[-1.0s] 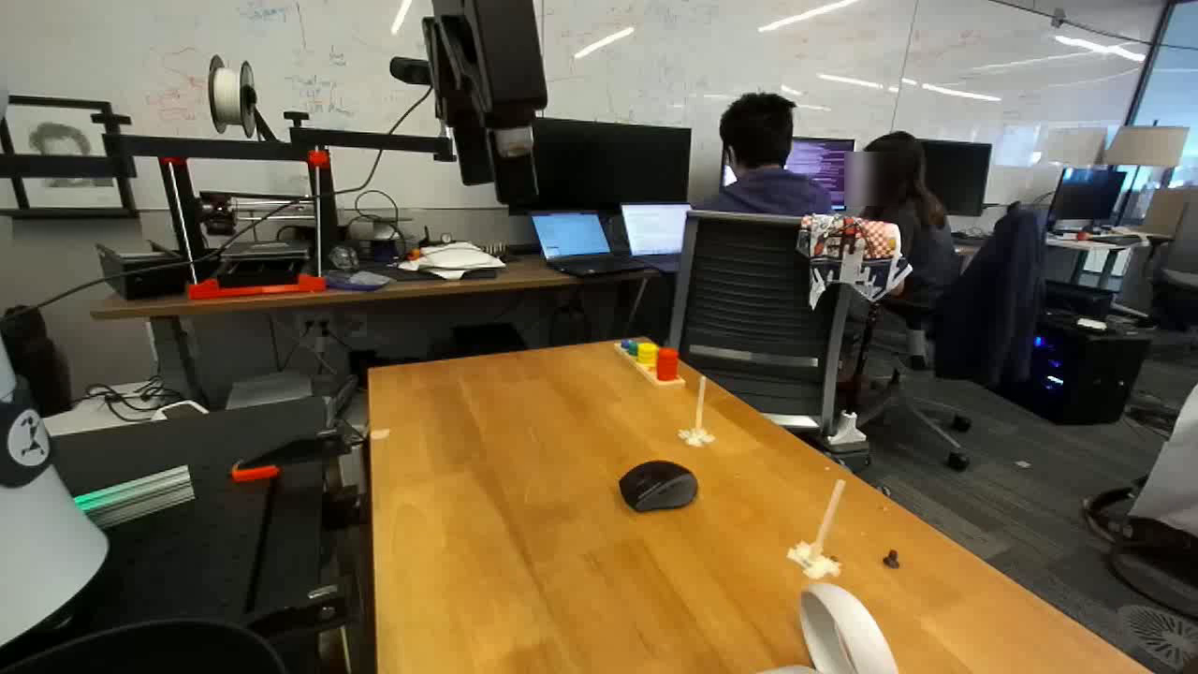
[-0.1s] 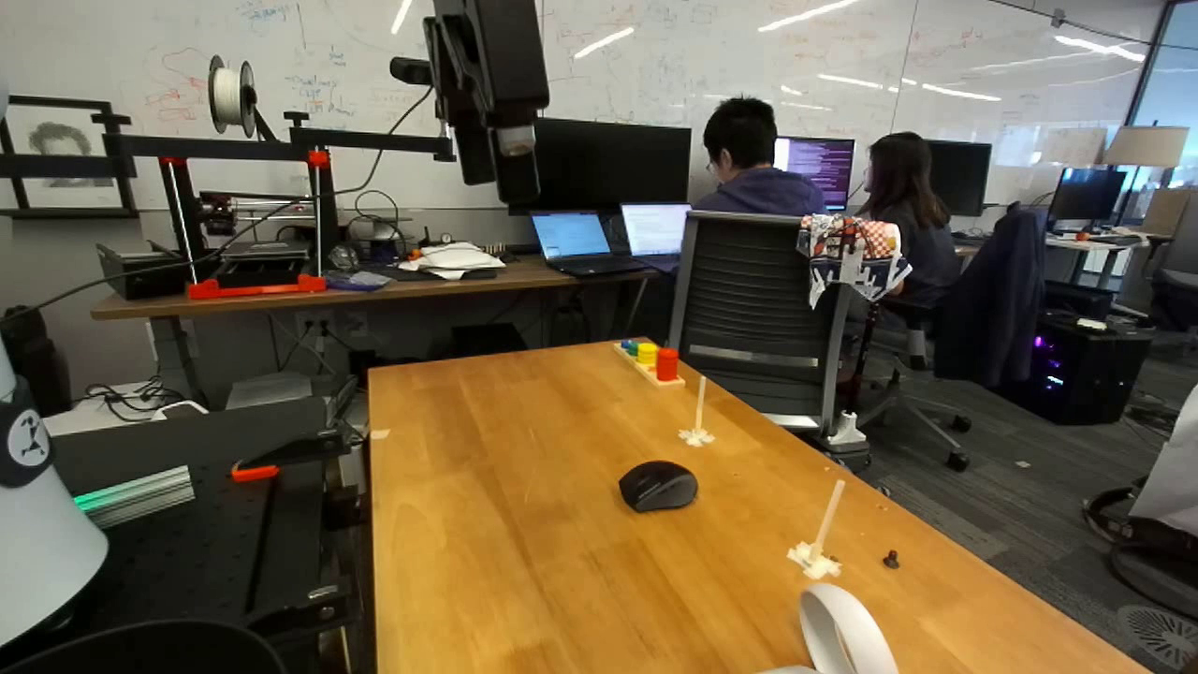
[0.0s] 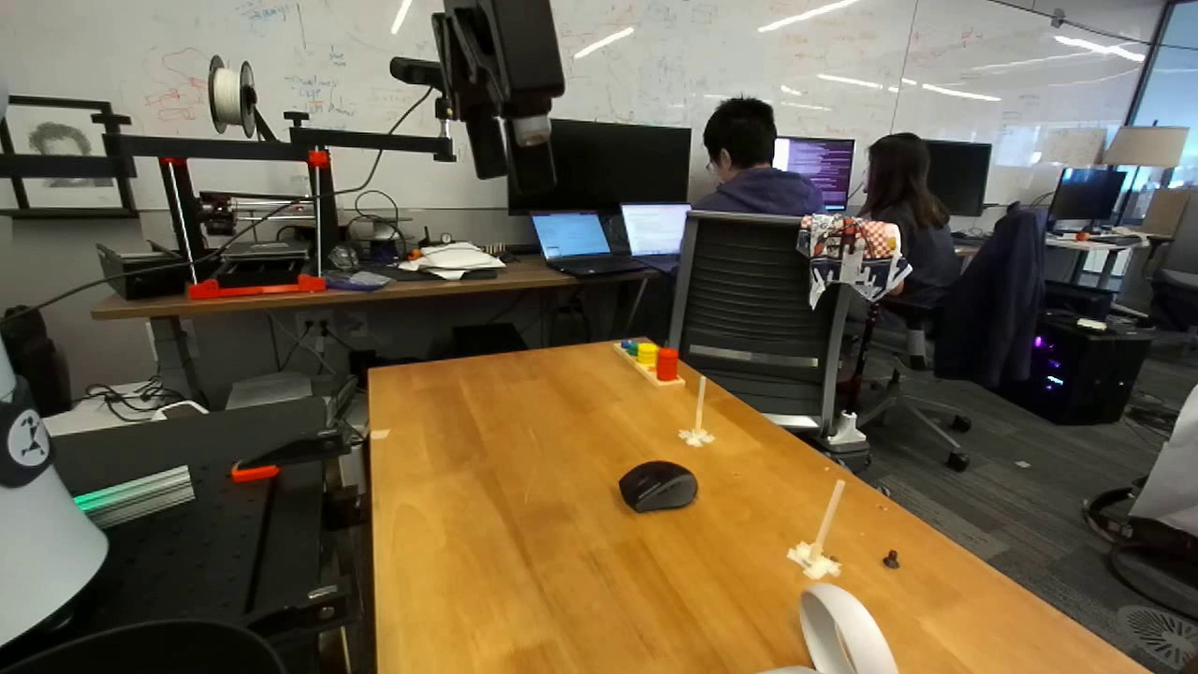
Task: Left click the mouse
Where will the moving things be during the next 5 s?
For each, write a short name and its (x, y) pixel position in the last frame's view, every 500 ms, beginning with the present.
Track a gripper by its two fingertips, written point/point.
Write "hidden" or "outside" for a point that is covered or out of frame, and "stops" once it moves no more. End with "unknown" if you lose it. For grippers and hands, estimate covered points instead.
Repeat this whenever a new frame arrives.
gripper: (537, 190)/(495, 181) (629, 201)/(572, 198) (646, 315)/(608, 301) (675, 375)/(669, 372) (722, 418)/(719, 417) (685, 436)/(683, 435) (655, 462)/(653, 461) (640, 488)/(638, 487) (631, 500)/(630, 499) (632, 500)/(631, 499) (646, 452)/(645, 451)

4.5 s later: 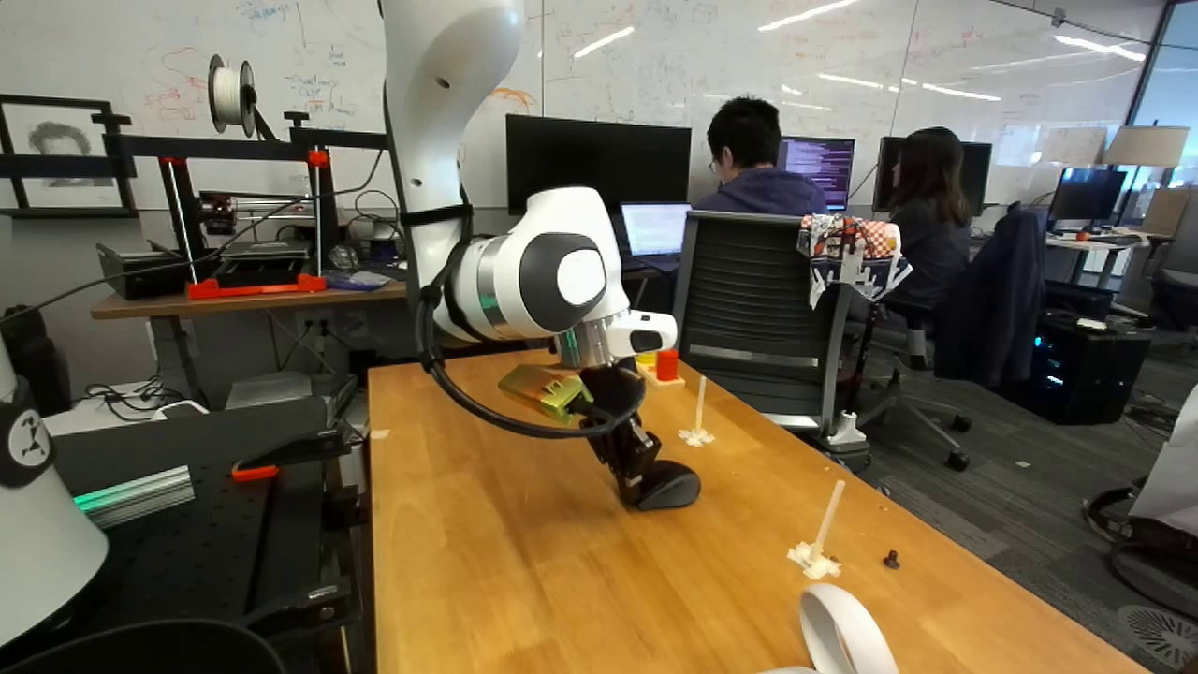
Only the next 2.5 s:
gripper: (632, 501)/(631, 500) (645, 457)/(643, 456) (627, 402)/(626, 401) (608, 346)/(606, 344) (652, 298)/(649, 296) (684, 270)/(679, 268)

